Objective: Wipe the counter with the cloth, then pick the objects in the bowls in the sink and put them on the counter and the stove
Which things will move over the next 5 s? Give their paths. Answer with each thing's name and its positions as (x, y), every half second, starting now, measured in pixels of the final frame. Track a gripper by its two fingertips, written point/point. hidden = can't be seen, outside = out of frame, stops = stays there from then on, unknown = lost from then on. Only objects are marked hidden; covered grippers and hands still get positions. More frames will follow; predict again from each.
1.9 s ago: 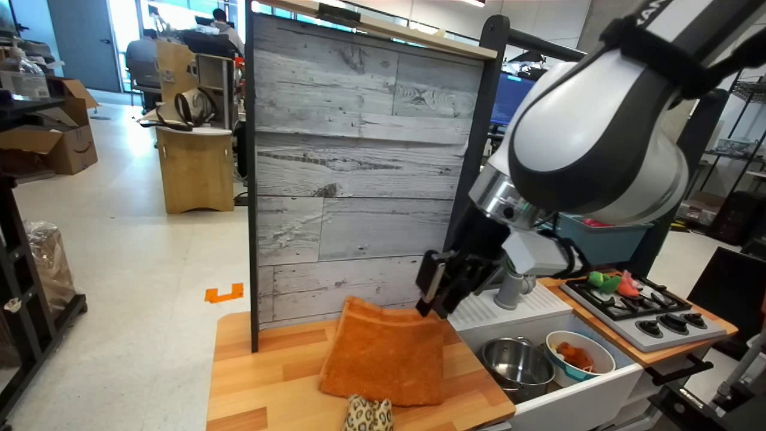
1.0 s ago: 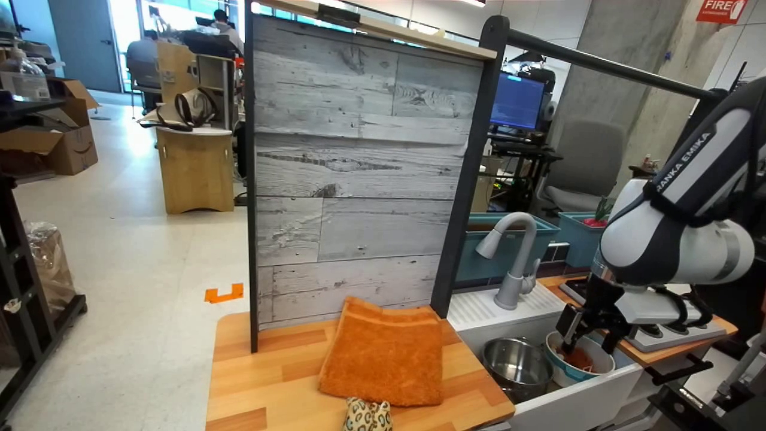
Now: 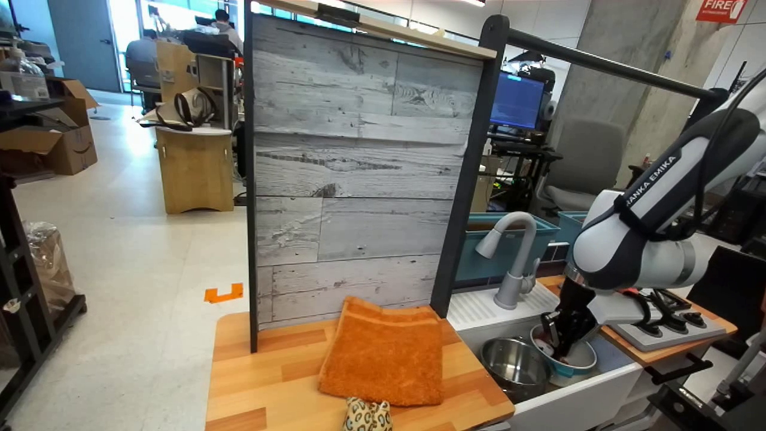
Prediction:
orange plush toy: (551, 348) (548, 349) (547, 350) (547, 350) (547, 350) (547, 349) (546, 349) (542, 347) (529, 344) (481, 327) (405, 302)
gripper: (563, 355)/(555, 356) (577, 341)/(572, 342) (589, 321)/(578, 322) (610, 332)/(580, 336) (591, 330)/(561, 333) (557, 352)/(547, 353) (558, 351)/(543, 353) (545, 352)/(542, 352) (541, 339)/(539, 339) (509, 330)/(506, 332) (400, 286)/(397, 287)

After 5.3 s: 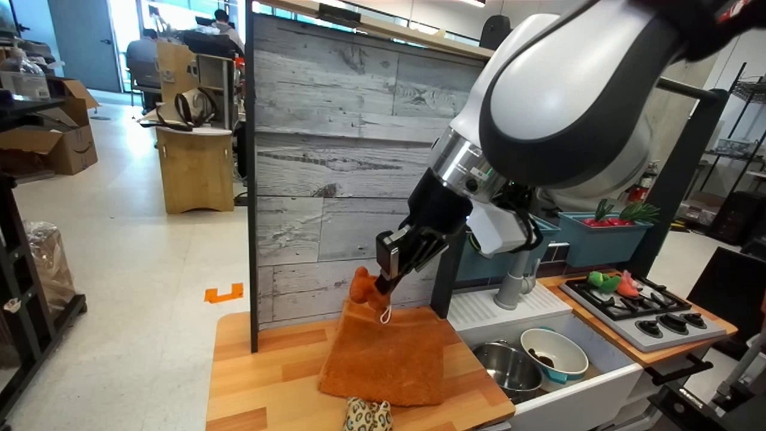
orange plush toy: (370, 291) (363, 329) (363, 341) stops
gripper: (385, 288)/(382, 289) (388, 294)/(378, 297) (465, 277)/(434, 284) (593, 294)/(556, 301) (615, 342)/(598, 344) (581, 336)/(557, 338) (570, 357)/(541, 361) (561, 365)/(537, 369) (562, 367)/(543, 372) (534, 358)/(533, 359) (541, 313)/(536, 315)

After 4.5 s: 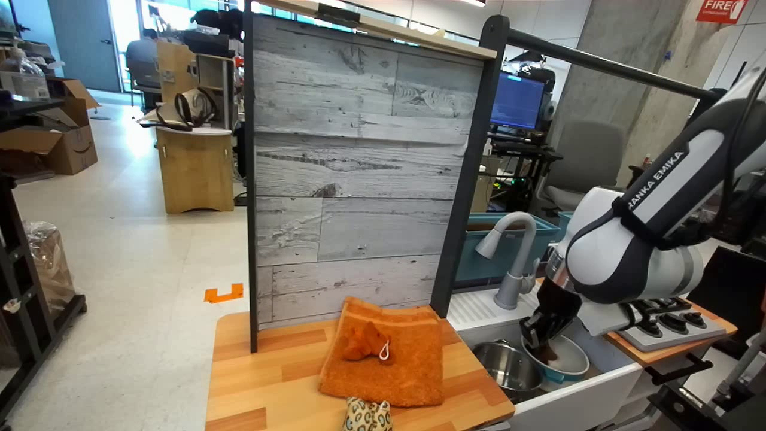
dark brown plush toy: (545, 353) (550, 356) (556, 359) (561, 362) (557, 362) (553, 362) (551, 363) (551, 364) (561, 361) (573, 358) (581, 357)
teal and white bowl: (555, 357) (557, 353) (558, 349) (559, 346) (553, 346) (548, 347) (545, 347) (547, 347) (556, 347) (566, 347) (573, 348)
gripper: (531, 355)/(531, 356) (542, 311)/(537, 313) (594, 310)/(570, 318) (612, 331)/(590, 339) (592, 340)/(564, 350) (574, 356)/(547, 366) (574, 361)/(548, 372) (584, 369)/(549, 377) (572, 342)/(542, 351) (563, 340)/(554, 345) (566, 355)/(564, 356)

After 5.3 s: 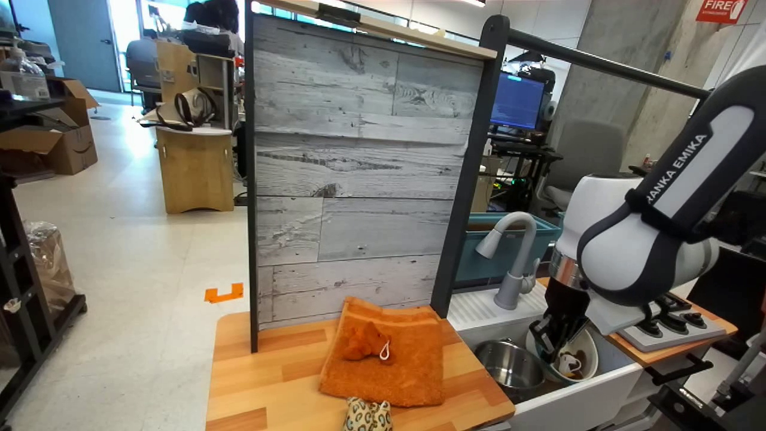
dark brown plush toy: (571, 363) (562, 362) (553, 362) (552, 362) (552, 363) (552, 363) (552, 363) (554, 356) (578, 312) (625, 258) (642, 251)
gripper: (551, 360)/(549, 361) (543, 347)/(540, 346) (561, 352)/(536, 348) (597, 343)/(562, 344) (592, 339)/(577, 343) (583, 338)/(551, 348) (568, 363)/(551, 369) (553, 372)/(549, 373) (584, 311)/(580, 312) (636, 254)/(632, 254) (659, 249)/(650, 250)

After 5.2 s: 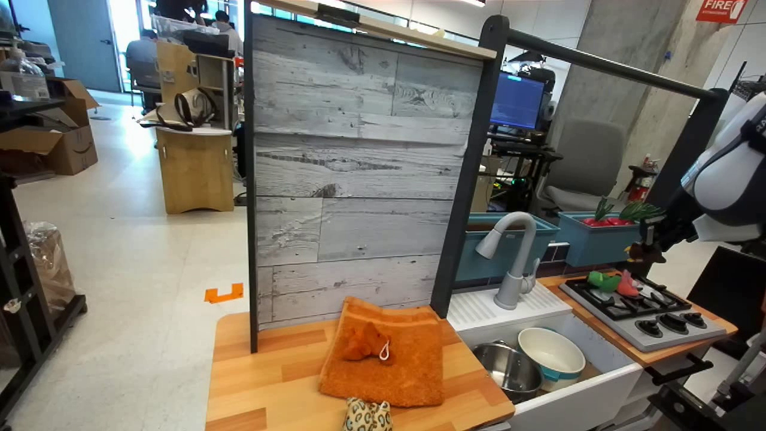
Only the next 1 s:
dark brown plush toy: (645, 253) (672, 306) (675, 309)
gripper: (663, 249)/(647, 250) (687, 259)/(650, 262) (666, 227)/(628, 227)

